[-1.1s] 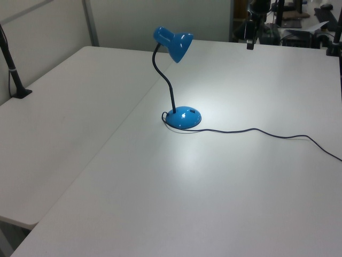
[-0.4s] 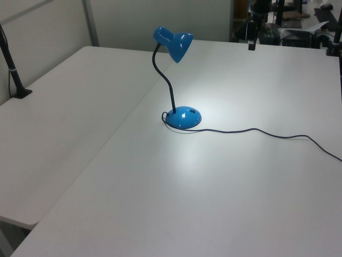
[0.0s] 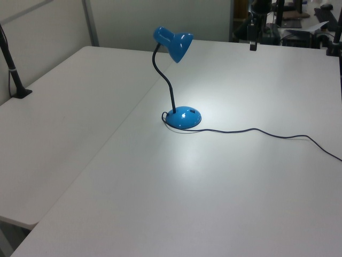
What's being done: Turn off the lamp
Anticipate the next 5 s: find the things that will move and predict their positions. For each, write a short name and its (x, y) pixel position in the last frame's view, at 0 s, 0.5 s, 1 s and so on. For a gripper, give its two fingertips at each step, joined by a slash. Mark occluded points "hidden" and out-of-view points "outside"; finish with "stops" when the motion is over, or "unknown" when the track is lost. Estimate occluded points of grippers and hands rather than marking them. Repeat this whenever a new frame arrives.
gripper: (258, 42)/(253, 50) (256, 46)/(256, 48) (255, 50)/(255, 51) (235, 72)/(235, 73) (209, 100)/(209, 100) (195, 106)/(195, 106) (193, 110)/(193, 110) (194, 110)/(194, 110) (196, 112)/(196, 112) (213, 113)/(213, 113) (239, 84)/(239, 86)

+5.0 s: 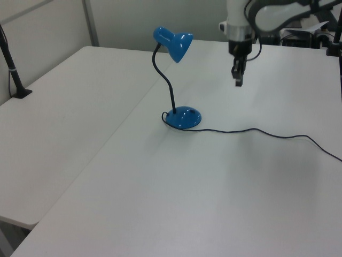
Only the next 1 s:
gripper: (239, 85)/(238, 86) (257, 50)/(252, 60) (260, 40)/(252, 52)

